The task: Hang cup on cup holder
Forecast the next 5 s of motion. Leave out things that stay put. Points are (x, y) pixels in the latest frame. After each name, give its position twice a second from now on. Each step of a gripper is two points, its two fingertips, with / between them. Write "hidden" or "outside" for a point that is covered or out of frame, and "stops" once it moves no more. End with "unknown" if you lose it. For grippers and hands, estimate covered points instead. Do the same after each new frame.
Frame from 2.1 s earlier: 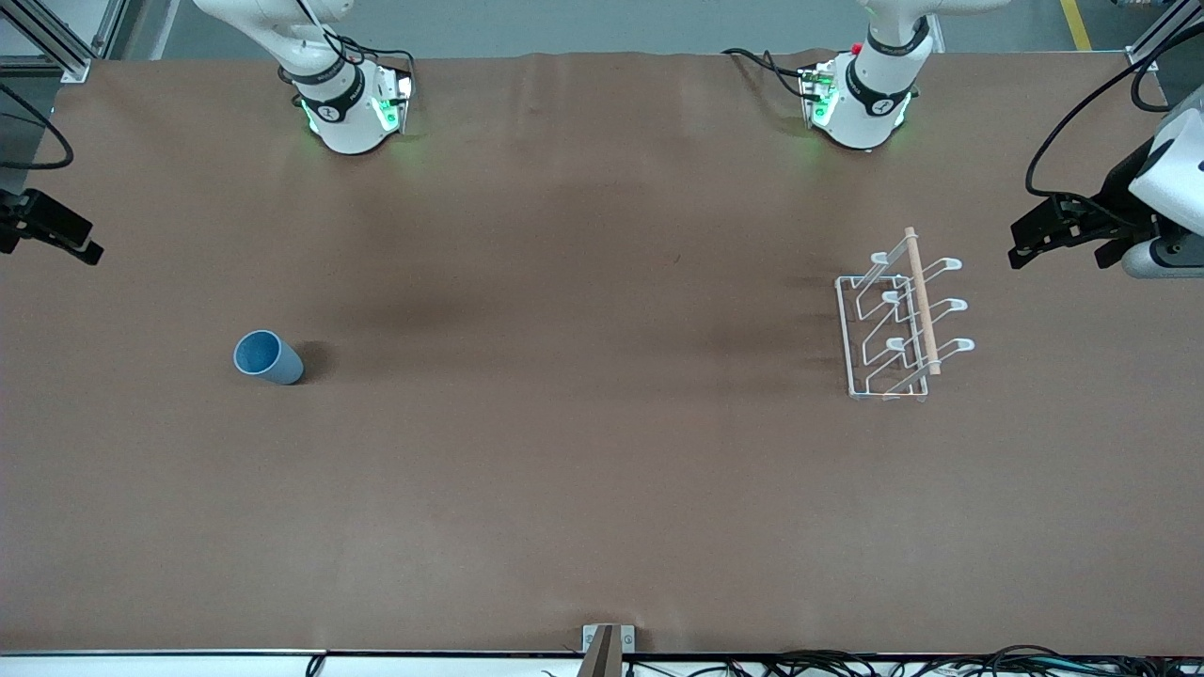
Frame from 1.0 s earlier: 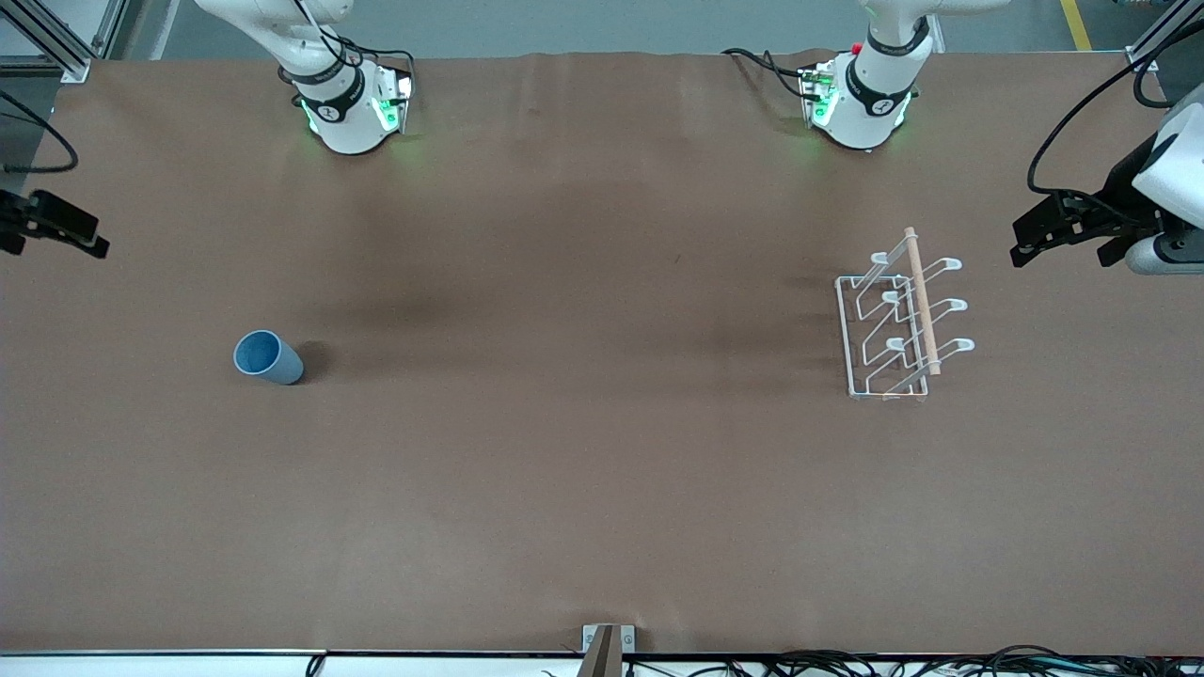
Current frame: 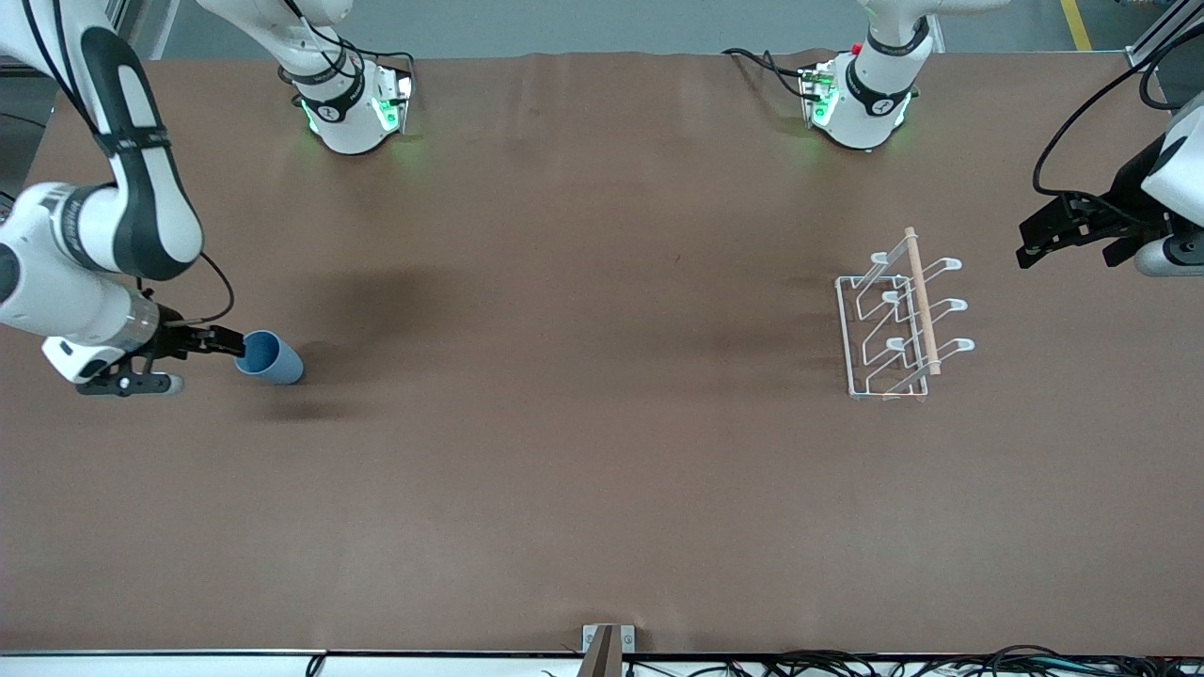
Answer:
blue cup: (269, 357) (270, 357) (271, 358) (271, 359) (252, 365) (360, 324) (425, 285) (491, 246) (550, 216) (579, 211) (579, 213)
robot's left gripper: (1023, 262)/(1103, 260) (1023, 262)/(1103, 260) (1022, 263)/(1102, 261) (1021, 264)/(1100, 262) (1016, 263)/(1096, 263) (998, 266)/(1077, 269) (991, 249)/(1071, 282) (857, 199)/(912, 256) (690, 177)/(716, 241) (626, 161)/(642, 226) (590, 176)/(604, 239)
robot's right gripper: (186, 352)/(239, 350) (214, 356)/(263, 353) (230, 363)/(256, 361) (246, 360)/(248, 360) (228, 366)/(231, 366) (345, 324)/(346, 324) (460, 282)/(460, 281) (490, 233)/(490, 233) (550, 219)/(551, 219) (565, 213)/(566, 213) (565, 213)/(566, 213)

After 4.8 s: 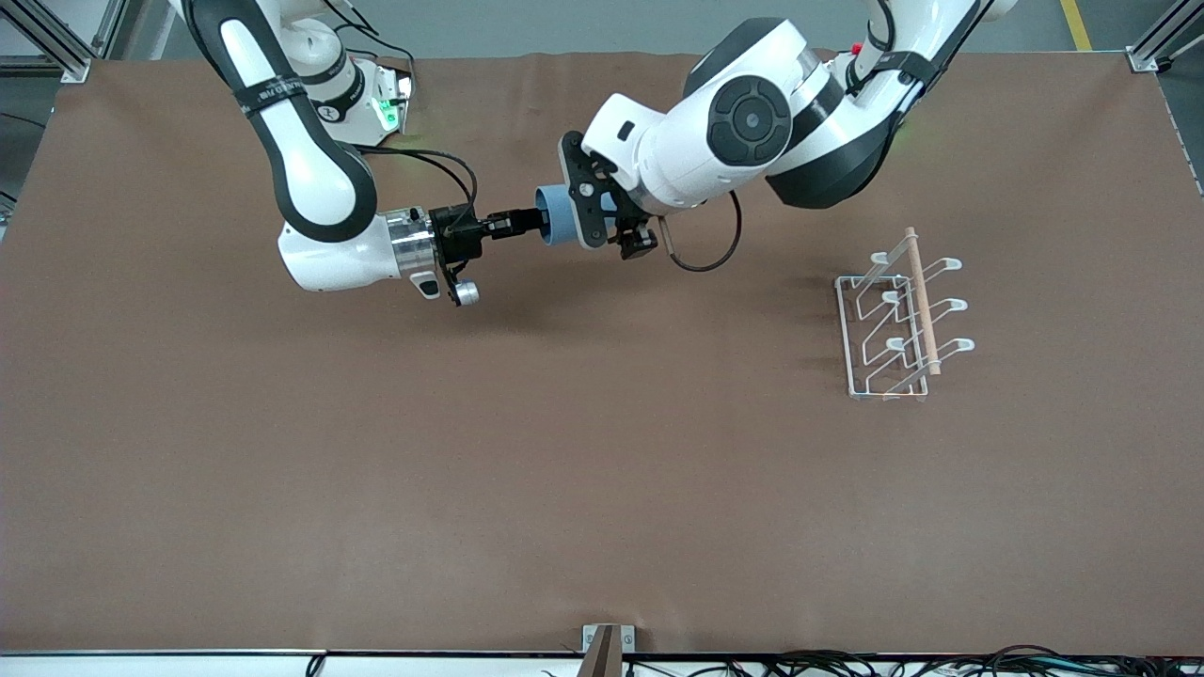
blue cup: (579, 213) (579, 213) (579, 213) (579, 213) (589, 218) (654, 244) (753, 273) (829, 295) (889, 315) (909, 331) (911, 342)
robot's left gripper: (598, 172)/(613, 236) (583, 183)/(596, 245) (574, 186)/(585, 237) (575, 189)/(585, 236) (581, 193)/(589, 241) (647, 222)/(657, 269) (763, 248)/(772, 293) (842, 271)/(848, 315) (913, 307)/(915, 351) (934, 316)/(930, 360) (934, 326)/(928, 369)
robot's right gripper: (565, 213)/(566, 213) (565, 214)/(566, 214) (566, 214)/(567, 213) (567, 214)/(567, 214) (559, 217)/(567, 215) (503, 255)/(510, 254) (338, 310)/(368, 309) (181, 340)/(238, 341) (69, 285)/(140, 290) (22, 238)/(90, 255) (12, 237)/(87, 249)

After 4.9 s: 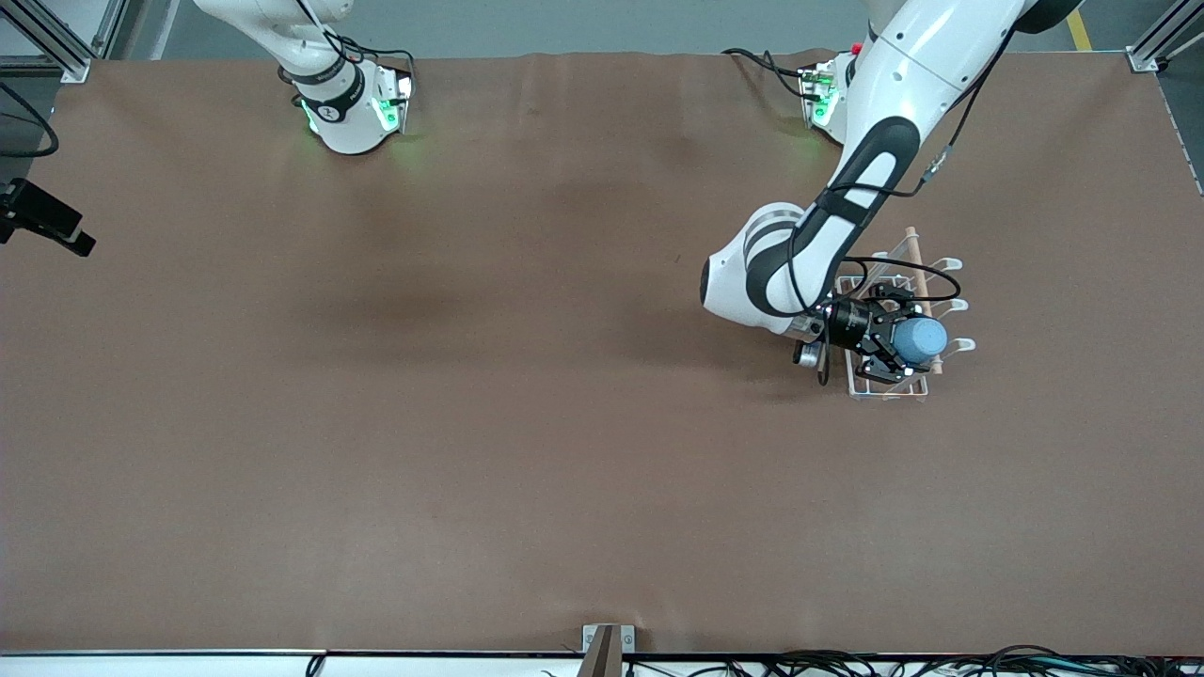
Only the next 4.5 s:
blue cup: (912, 342) (906, 343) (880, 352) (879, 352) hidden (879, 352) stops
robot's left gripper: (936, 325)/(930, 368) (929, 325)/(926, 367) (927, 313)/(934, 367) (934, 317)/(959, 368) (926, 317)/(987, 349) (939, 314)/(1018, 329) (964, 270)/(1046, 276) (1014, 240)/(1097, 243) (1018, 235)/(1101, 236) (1016, 222)/(1098, 222)
robot's right gripper: (14, 237)/(88, 249) outside/(74, 250) outside/(68, 252) stops

